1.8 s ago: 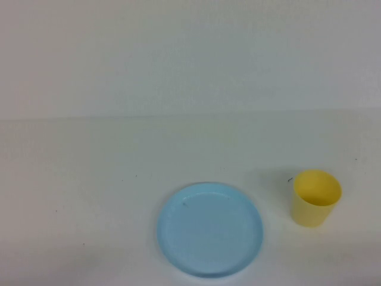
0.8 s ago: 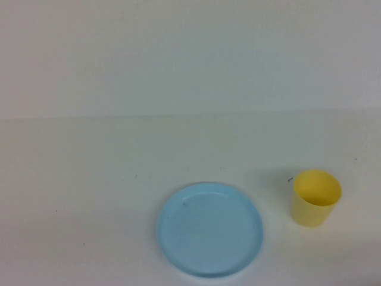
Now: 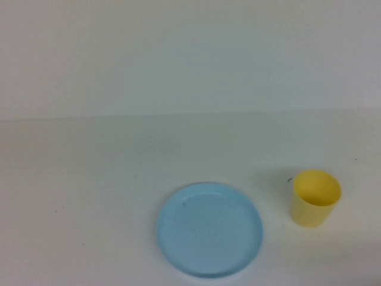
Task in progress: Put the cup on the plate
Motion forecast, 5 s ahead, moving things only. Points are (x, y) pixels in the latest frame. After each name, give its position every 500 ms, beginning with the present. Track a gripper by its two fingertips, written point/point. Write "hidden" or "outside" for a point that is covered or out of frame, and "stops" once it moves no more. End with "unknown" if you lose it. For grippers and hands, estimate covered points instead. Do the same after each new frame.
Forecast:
light blue plate: (210, 230) (210, 230) (210, 230) (210, 230) (210, 230) (210, 230) (217, 214) (230, 189) (235, 187) (236, 201) (236, 206)
robot's left gripper: outside outside (97, 182)/(97, 182) (133, 190)/(133, 190) (146, 213)/(156, 214) (153, 225)/(168, 225) (163, 222)/(164, 222) (182, 168)/(182, 168) (189, 181)/(190, 181) (186, 178)/(196, 178) (166, 64)/(166, 64)

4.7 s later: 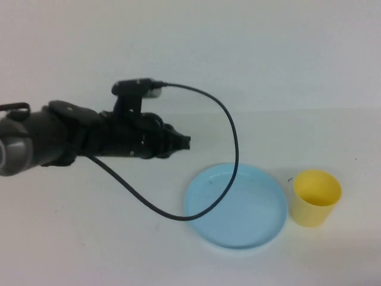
robot's left gripper: (185, 146)/(186, 146) (155, 16)/(155, 16) outside outside outside outside outside outside outside stops

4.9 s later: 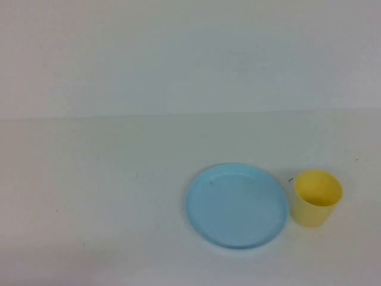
yellow cup: (315, 197) (315, 197) (315, 197) (315, 197) (315, 197) (315, 188) (277, 173) (242, 180) (234, 185) stops
robot's right gripper: outside outside outside (332, 175)/(347, 170) (329, 189)/(345, 184) (332, 186)/(334, 186) (306, 138)/(307, 138) (248, 166)/(250, 165) (247, 170)/(248, 169) (237, 146)/(246, 140) (267, 28)/(268, 28)

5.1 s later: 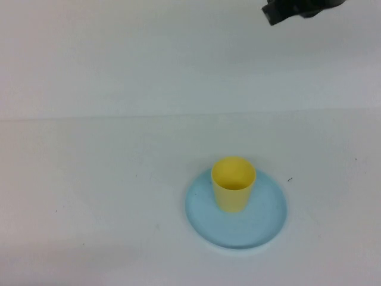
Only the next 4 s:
robot's right gripper: (275, 7)/(275, 6) outside outside outside outside outside stops

